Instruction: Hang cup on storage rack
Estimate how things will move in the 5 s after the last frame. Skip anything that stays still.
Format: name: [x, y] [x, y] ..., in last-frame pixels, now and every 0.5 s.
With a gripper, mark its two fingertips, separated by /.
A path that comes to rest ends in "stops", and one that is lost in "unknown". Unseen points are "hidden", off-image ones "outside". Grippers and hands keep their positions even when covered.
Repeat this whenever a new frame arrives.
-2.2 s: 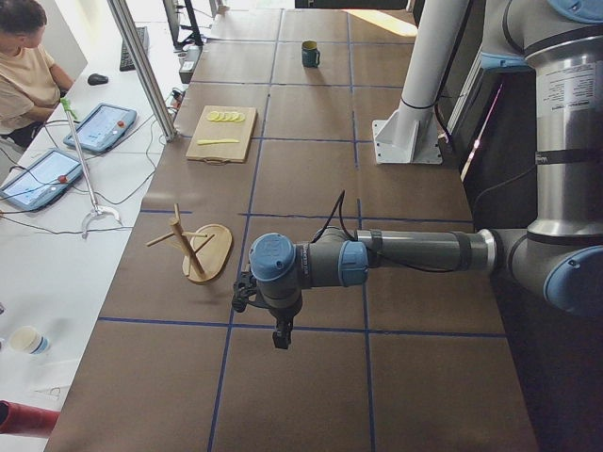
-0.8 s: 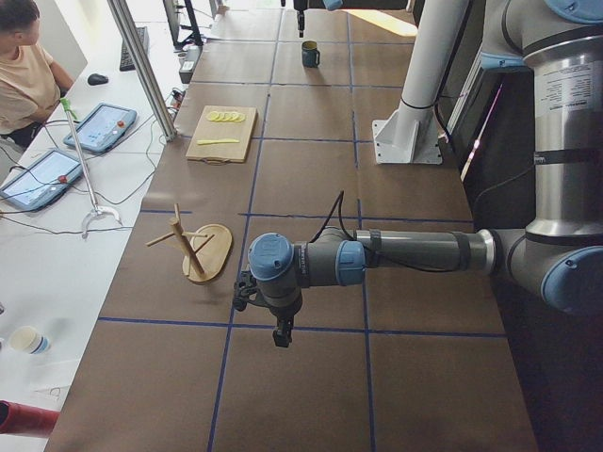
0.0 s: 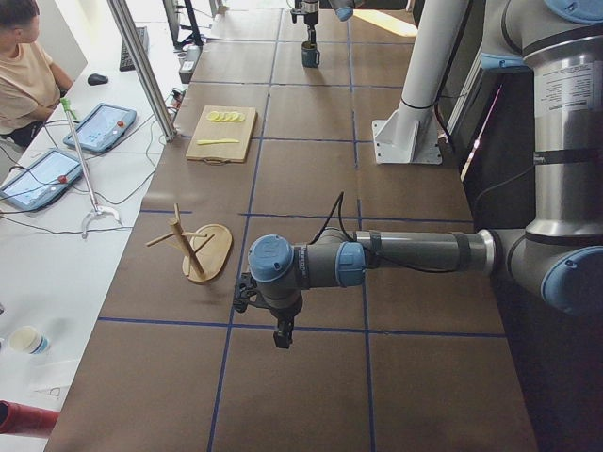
dark teal cup: [310, 54] [311, 54] [312, 54] [309, 55] [299, 63] [299, 87] [299, 109] [300, 117] [301, 124] [301, 132] [301, 132]
robot's right gripper: [313, 48]/[311, 40] [314, 51]/[312, 45] [312, 50]/[312, 49] [309, 50]/[308, 50] [298, 59]/[297, 59] [297, 84]/[297, 83] [302, 107]/[302, 106] [306, 124]/[306, 123] [304, 126]/[310, 120] [294, 104]/[303, 94] [278, 70]/[282, 60]

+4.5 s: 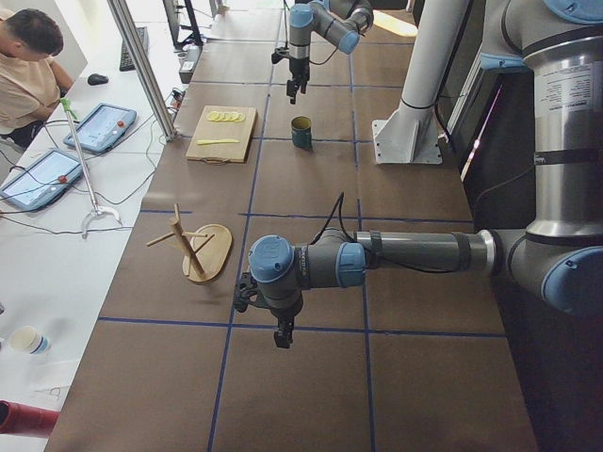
robot's left gripper: [289, 341]/[296, 307] [285, 337]/[293, 303] [268, 325]/[279, 293] [252, 311]/[262, 279] [247, 276]/[263, 249] [259, 219]/[279, 200] [276, 172]/[297, 161] [288, 142]/[308, 134] [301, 139]/[321, 132] [303, 142]/[321, 135] [304, 144]/[321, 138]
robot's right gripper: [294, 105]/[304, 95] [278, 70]/[282, 60] [283, 42]/[281, 32] [298, 18]/[293, 9] [311, 6]/outside stops

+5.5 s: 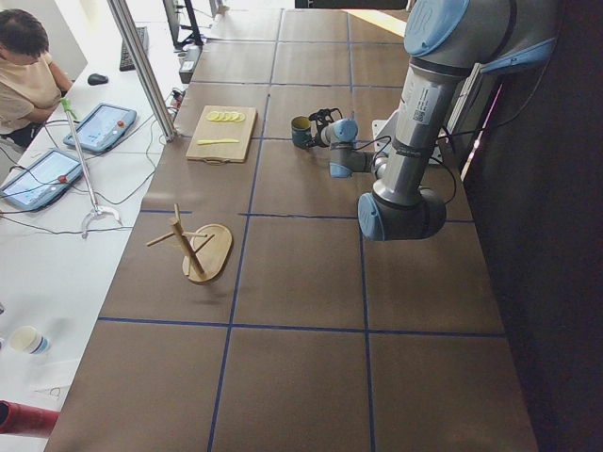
dark teal cup: [301, 132] [304, 128] [300, 117] [280, 109] [255, 109] [232, 118] [210, 136] [189, 154] [176, 170] [177, 184] [178, 198]
robot's left gripper: [305, 146]/[320, 140] [309, 144]/[313, 142] [307, 134]/[312, 132] [292, 123]/[295, 118] [271, 111]/[271, 106] [240, 96]/[236, 91] [213, 106]/[208, 103] [195, 140]/[190, 138] [189, 154]/[183, 152] [192, 166]/[187, 165] [189, 179]/[184, 178]

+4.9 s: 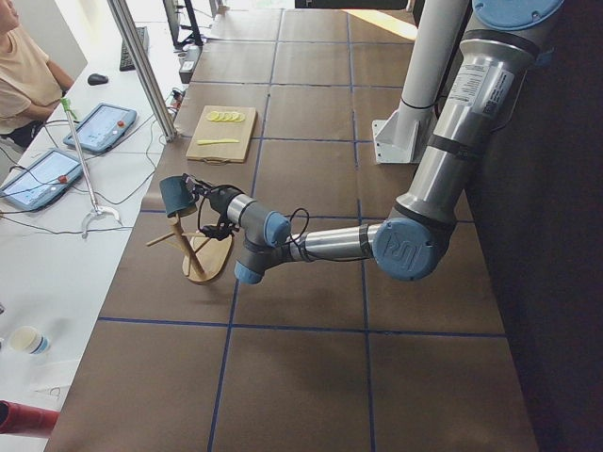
dark teal cup: [177, 196] [180, 209] [176, 215] stops
robot's left gripper: [189, 177]/[184, 176] [190, 192]/[185, 191] [193, 196]/[188, 195] [203, 197]/[183, 194] [210, 199]/[189, 194] [235, 200]/[217, 189] [245, 214]/[238, 188] [226, 244]/[236, 213] [198, 279]/[221, 254] [174, 320]/[204, 303] [207, 366]/[229, 338]

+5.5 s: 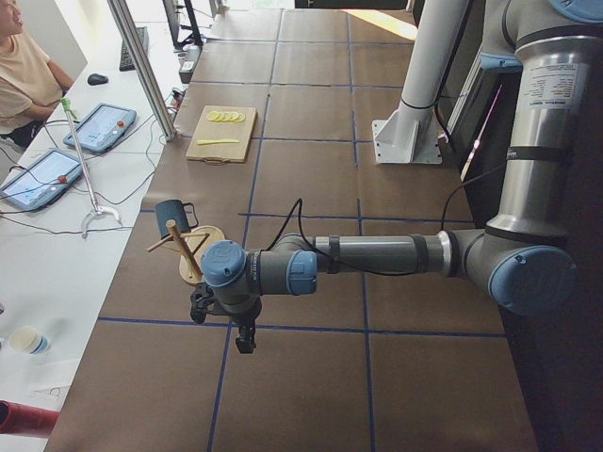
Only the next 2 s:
robot's left gripper: [252, 346]/[256, 312] [270, 336]/[272, 302] [269, 333]/[272, 298] [271, 335]/[274, 301] [275, 337]/[277, 303]

